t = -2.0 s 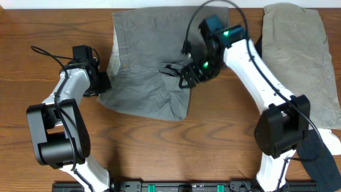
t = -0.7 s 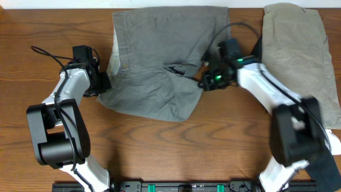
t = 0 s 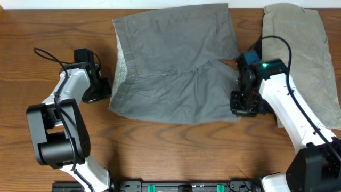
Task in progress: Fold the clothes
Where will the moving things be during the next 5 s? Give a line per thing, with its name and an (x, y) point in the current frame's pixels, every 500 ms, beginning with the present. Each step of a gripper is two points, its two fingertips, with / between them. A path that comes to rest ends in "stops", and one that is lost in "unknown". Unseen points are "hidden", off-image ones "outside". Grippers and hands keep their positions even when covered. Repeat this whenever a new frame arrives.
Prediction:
grey shorts: (175, 66) (176, 67) (176, 68) (176, 68) (176, 68) (176, 68) (177, 67) (174, 69) (169, 72) (167, 73) (167, 73)
robot's left gripper: (103, 97)/(104, 97) (103, 97)/(105, 97) (116, 100)/(128, 101) (115, 79)/(130, 83) (124, 83)/(138, 87) (120, 87)/(134, 90) (124, 90)/(128, 91) (125, 80)/(126, 80) (108, 86)/(108, 86) (94, 100)/(114, 96) (87, 102)/(108, 95)
robot's right gripper: (238, 116)/(243, 117) (231, 114)/(249, 115) (226, 106)/(246, 106) (225, 103)/(245, 102) (224, 103)/(244, 102) (224, 102)/(243, 102) (223, 101)/(242, 101) (223, 101)/(242, 101) (223, 101)/(242, 101) (223, 102)/(242, 102) (205, 113)/(225, 109)

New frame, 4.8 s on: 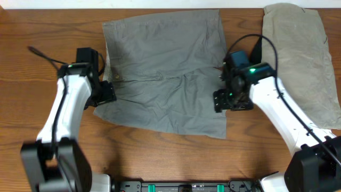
grey shorts: (167, 73) (167, 73) (167, 73) (167, 73) (167, 73) (167, 73) (167, 73) (169, 72) (172, 70) stops
robot's left gripper: (89, 105)/(110, 99) (92, 113)/(111, 104) (98, 127)/(111, 113) (95, 124)/(104, 107) (95, 123)/(104, 106) (95, 125)/(104, 109) (95, 127)/(104, 110) (97, 125)/(103, 115) (103, 123)/(106, 116) (116, 127)/(120, 107) (122, 119)/(122, 119)
robot's right gripper: (215, 109)/(235, 107) (205, 127)/(225, 125) (212, 126)/(228, 128) (214, 123)/(232, 130) (211, 124)/(227, 133) (209, 132)/(224, 140) (215, 134)/(215, 134) (219, 131)/(219, 131) (232, 115)/(232, 115) (230, 109)/(230, 109) (230, 112)/(230, 112)

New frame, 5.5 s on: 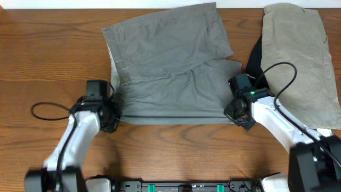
grey shorts: (174, 70) (169, 75) (167, 84) (165, 80) (163, 73) (157, 68) stops
robot's left gripper: (117, 117)/(118, 116) (108, 115)/(108, 115) (105, 123)/(105, 123) (92, 97)/(92, 96) (92, 67)/(92, 66) (91, 58)/(92, 57) (91, 59)/(92, 57) (81, 65)/(92, 46) (83, 69)/(104, 54) (71, 80)/(89, 61) (71, 83)/(89, 63)
robot's right gripper: (236, 119)/(236, 119) (245, 112)/(245, 112) (255, 110)/(255, 110) (235, 66)/(235, 66) (226, 36)/(226, 36) (219, 34)/(219, 34) (211, 30)/(213, 31) (205, 20)/(223, 32) (191, 31)/(215, 32) (179, 17)/(204, 16) (143, 60)/(162, 51)

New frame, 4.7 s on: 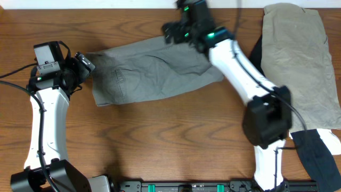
robot's left gripper: (71, 82)/(89, 63) (70, 83)/(88, 64) (69, 84)/(87, 64) (70, 83)/(88, 64) (95, 68)/(118, 58) (126, 65)/(130, 65) (132, 49)/(136, 49) (130, 46)/(133, 46) (129, 47)/(133, 47) (122, 47)/(125, 46) (105, 48)/(108, 47)
robot's right gripper: (160, 33)/(183, 28) (137, 64)/(152, 57) (135, 58)/(137, 57) (134, 39)/(138, 38) (162, 21)/(168, 21) (195, 2)/(203, 3) (194, 16)/(203, 17) (162, 19)/(171, 16) (147, 41)/(153, 40) (149, 42)/(154, 41) (160, 41)/(164, 41)

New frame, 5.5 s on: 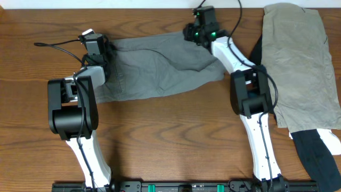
grey shorts: (157, 66) (166, 63) (173, 60) (173, 60) (173, 60) (173, 60) (173, 60) (173, 60) (176, 59) (163, 60) (162, 60)
robot's left gripper: (98, 50)/(101, 48) (91, 54)/(107, 46) (78, 45)/(101, 35) (93, 56)/(117, 50) (99, 68)/(121, 63) (93, 73)/(114, 66) (99, 71)/(119, 65) (105, 70)/(123, 65) (124, 66)/(126, 66) (106, 62)/(107, 61) (135, 50)/(136, 50)
robot's right gripper: (187, 30)/(191, 31) (202, 26)/(207, 28) (206, 10)/(226, 15) (217, 41)/(225, 42) (223, 48)/(223, 48) (220, 58)/(220, 58) (220, 58)/(220, 58) (220, 58)/(220, 58) (220, 58)/(220, 58) (207, 61)/(207, 61) (197, 64)/(197, 64)

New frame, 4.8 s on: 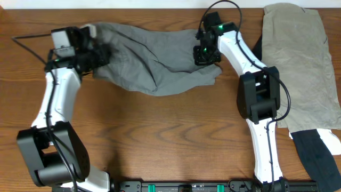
grey shorts: (156, 60) (172, 61) (180, 61) (180, 62) (178, 61) (178, 61) (179, 61) (182, 60) (177, 61) (167, 63) (156, 65)
robot's left gripper: (111, 52)/(112, 51) (162, 49)/(163, 49) (179, 53)/(180, 53) (172, 47)/(193, 51) (144, 32)/(167, 32) (104, 35)/(127, 29) (102, 42)/(125, 36) (102, 45)/(126, 38) (102, 46)/(126, 40) (86, 46)/(109, 37) (83, 47)/(106, 37)
robot's right gripper: (198, 64)/(198, 64) (197, 64)/(197, 64) (197, 63)/(197, 63) (196, 63)/(196, 63) (201, 60)/(201, 60) (201, 49)/(213, 49) (189, 62)/(196, 61) (209, 71)/(209, 71) (208, 70)/(208, 70) (190, 78)/(190, 78) (164, 72)/(172, 67)

